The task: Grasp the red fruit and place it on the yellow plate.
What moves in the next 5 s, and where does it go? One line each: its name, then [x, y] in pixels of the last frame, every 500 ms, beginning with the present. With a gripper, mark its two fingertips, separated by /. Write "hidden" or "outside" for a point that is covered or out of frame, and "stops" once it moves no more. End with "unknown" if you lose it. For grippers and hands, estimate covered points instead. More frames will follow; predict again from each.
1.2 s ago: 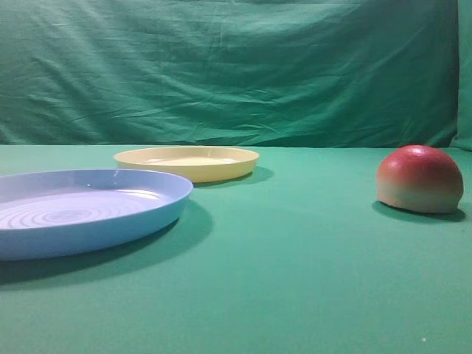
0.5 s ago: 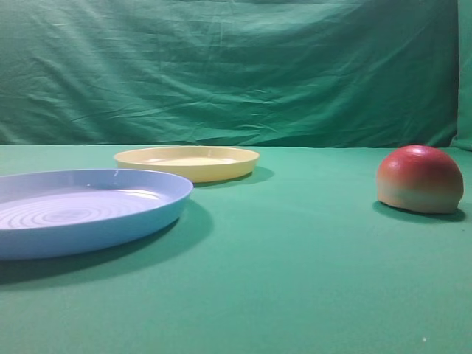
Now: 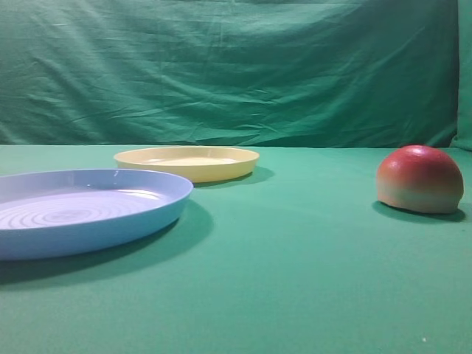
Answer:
red fruit: [420, 179] [420, 179] [420, 179] [420, 179] [420, 179] [419, 178] [404, 159] [389, 140] [279, 49] [202, 120] [181, 139]
black robot gripper: outside outside outside outside outside [418, 98]/[445, 98] [387, 124]/[428, 120] [356, 150]/[411, 142] [251, 58]/[296, 53] [176, 97]/[231, 92] outside

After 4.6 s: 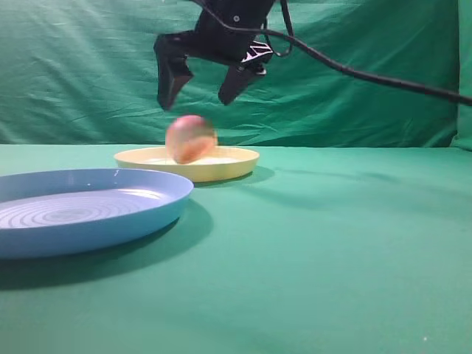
red fruit: [191, 139] [178, 139] [171, 139] stops

